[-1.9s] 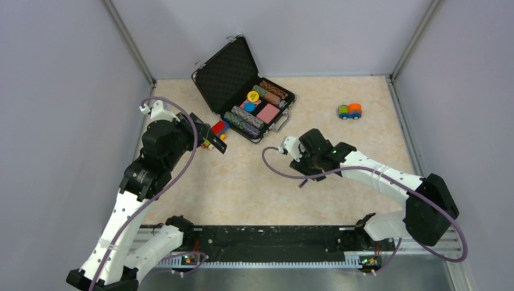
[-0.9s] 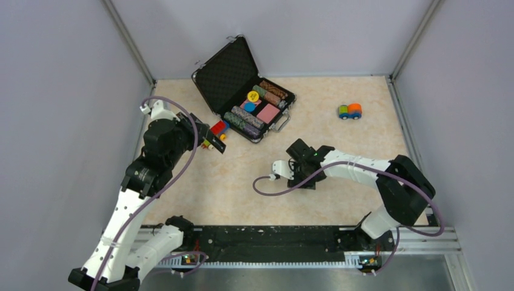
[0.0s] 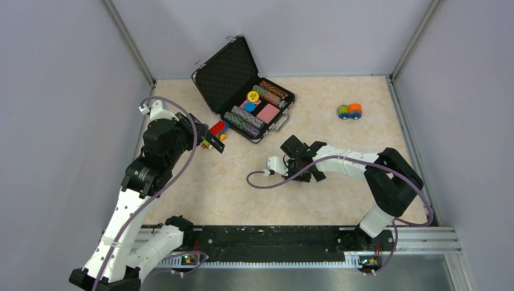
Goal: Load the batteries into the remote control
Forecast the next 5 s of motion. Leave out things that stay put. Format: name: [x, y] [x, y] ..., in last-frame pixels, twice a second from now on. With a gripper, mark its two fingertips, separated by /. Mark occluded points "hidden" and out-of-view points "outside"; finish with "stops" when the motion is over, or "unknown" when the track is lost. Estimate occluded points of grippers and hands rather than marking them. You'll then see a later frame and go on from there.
black remote control: [206, 133] [208, 134] [248, 147] [270, 156] [271, 158] [271, 162] [271, 162] [271, 163] [272, 162] [273, 158] [274, 156]
purple battery: hidden hidden [281, 163] [276, 173] [275, 175] [273, 176] [273, 176] [274, 176] [274, 175] [277, 170] [278, 168]
robot's left gripper: [203, 127]/[205, 125] [205, 129]/[207, 127] [249, 139]/[251, 138] [275, 150]/[276, 148] [276, 152]/[277, 151] [275, 157]/[276, 156] [275, 157]/[276, 156] [275, 159]/[276, 157] [276, 158]/[277, 156] [278, 151]/[279, 150] [278, 151]/[279, 149]
robot's right gripper: [300, 180]/[300, 179] [291, 172]/[291, 171] [282, 166]/[283, 165] [276, 175]/[276, 175] [275, 177]/[275, 178] [275, 179]/[275, 179] [275, 178]/[277, 178] [273, 175]/[282, 177] [279, 174]/[287, 174] stops

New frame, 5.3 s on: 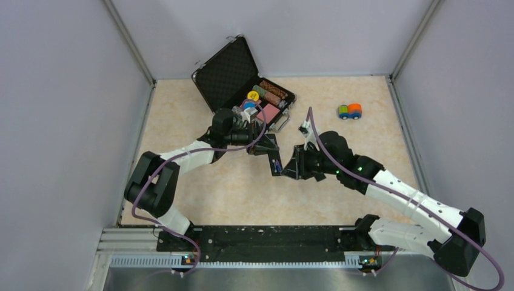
black remote control: [274, 155] [273, 154] [271, 154] [270, 154] [269, 154] [267, 154] [266, 154] [257, 153] [249, 154] [246, 156] [246, 157]
purple battery: [278, 167] [277, 167] [275, 167] [273, 167] [271, 168] [269, 168] [269, 168] [261, 166] [254, 166] stops
robot's left gripper: [278, 150]/[279, 148] [278, 149]/[279, 147] [277, 148]/[278, 147] [276, 148]/[277, 146] [275, 146]/[276, 145] [273, 148]/[274, 147] [273, 148]/[275, 148] [268, 148]/[270, 147] [250, 146]/[251, 144] stops
robot's right gripper: [281, 172]/[285, 171] [281, 171]/[283, 171] [278, 172]/[281, 172] [277, 172]/[279, 173] [272, 172]/[274, 173] [271, 174]/[275, 176] [273, 165]/[281, 166] [277, 163]/[286, 163] [315, 171]/[333, 170] [316, 176]/[330, 173] [316, 177]/[324, 175]

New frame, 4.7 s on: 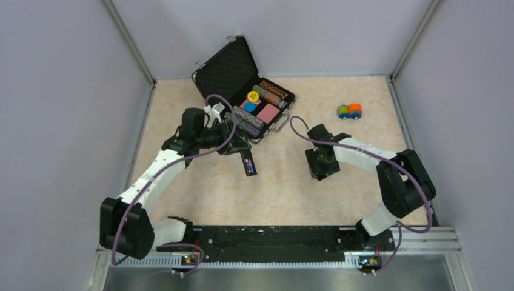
black remote control: [246, 156] [247, 158] [253, 159] [260, 156] [260, 156] stops
purple battery: [251, 167] [251, 170] [259, 171] [265, 168] hidden hidden hidden hidden hidden hidden hidden
black battery cover: [318, 173] [316, 174] [286, 162] [275, 168] [268, 167] [267, 167] stops
robot's left gripper: [249, 148]/[250, 146] [249, 151]/[251, 149] [256, 152]/[258, 151] [264, 147]/[266, 148] stops
robot's right gripper: [315, 177]/[328, 174] [313, 177]/[321, 176] [285, 168]/[292, 165] [275, 174]/[281, 169] [271, 174]/[277, 169] [267, 174]/[274, 169] [265, 172]/[271, 167] stops

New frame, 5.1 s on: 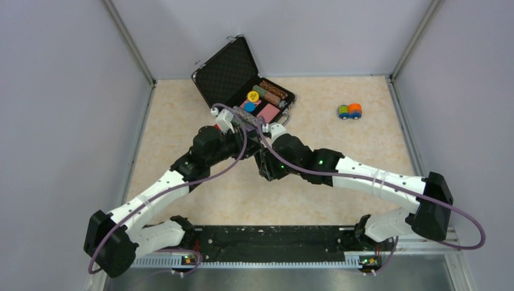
black remote control: [259, 152] [259, 147] [261, 146] [262, 145] [262, 144] [263, 145] [257, 149] [248, 156] stops
purple battery: hidden hidden hidden hidden hidden [271, 161] [265, 163] [256, 166] stops
black battery cover: [264, 165] hidden hidden hidden hidden [281, 173] [295, 194] [304, 192] stops
robot's left gripper: [261, 146]/[264, 146] [263, 146]/[265, 145] [263, 146]/[265, 145] [264, 145]/[266, 143] [265, 140]/[266, 138] [263, 139]/[265, 137] [257, 141]/[258, 139] [249, 148]/[251, 146] stops
robot's right gripper: [261, 171]/[269, 167] [257, 168]/[267, 164] [256, 168]/[265, 165] [255, 167]/[263, 164] [254, 166]/[264, 164] [251, 161]/[268, 159] [259, 157]/[276, 157] [294, 180]/[308, 180] [298, 182]/[304, 184] stops

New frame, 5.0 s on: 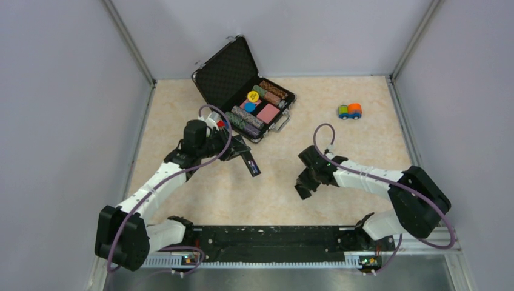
black remote control: [247, 157] [248, 153] [249, 141] [252, 128] stops
purple battery: [255, 168] [256, 165] [260, 151] [266, 137] [267, 132] [265, 132] [264, 133] [264, 133] hidden hidden hidden
black battery cover: [303, 191] [300, 178] [285, 148] [273, 126] [266, 121] [261, 123] [261, 126] [261, 128] [260, 130] [261, 132] [260, 155]
robot's left gripper: [247, 150]/[249, 148] [248, 149]/[250, 147] [250, 136]/[251, 134] [254, 119]/[254, 117] [250, 115]/[249, 113] [250, 116]/[249, 113] [250, 116]/[249, 114] stops
robot's right gripper: [298, 183]/[300, 184] [298, 181]/[298, 181] [285, 143]/[285, 143] [267, 120]/[267, 120] [263, 116]/[263, 116] [254, 117]/[254, 117] [255, 119]/[255, 119] [260, 125]/[261, 126] [263, 131]/[263, 131] [267, 134]/[267, 135] [274, 140]/[274, 141]

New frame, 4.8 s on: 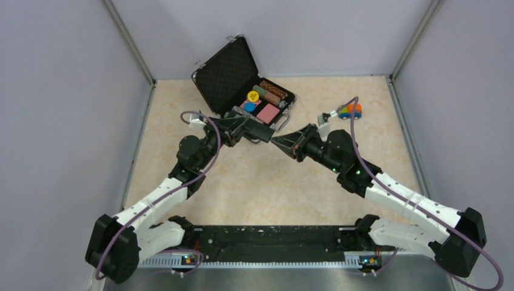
black remote control: [251, 126] [251, 129] [238, 136] [224, 147] [217, 151] [217, 151] [228, 151] [246, 158] [254, 159] stops
purple battery: hidden [264, 135] [252, 142] [236, 152] [228, 157] [229, 158] [238, 160] [254, 169] hidden hidden hidden
black battery cover: [263, 133] [258, 192] [261, 215] [261, 215] [262, 215] [264, 215] [265, 194] [267, 176] [263, 172] stops
robot's left gripper: [250, 118]/[249, 116] [251, 121]/[250, 119] [234, 130]/[235, 128] [215, 146]/[216, 143] [212, 147]/[213, 144] [212, 147]/[214, 144] [224, 145]/[226, 143] [251, 150]/[253, 150] [257, 148]/[259, 148] stops
robot's right gripper: [272, 138]/[272, 139] [275, 141]/[275, 141] [273, 165]/[281, 167] [257, 220]/[268, 206] [261, 221]/[269, 205] [264, 218]/[268, 209] [266, 203]/[271, 196] [268, 181]/[275, 175] [265, 176]/[273, 171] [261, 173]/[269, 168] [260, 173]/[268, 168]

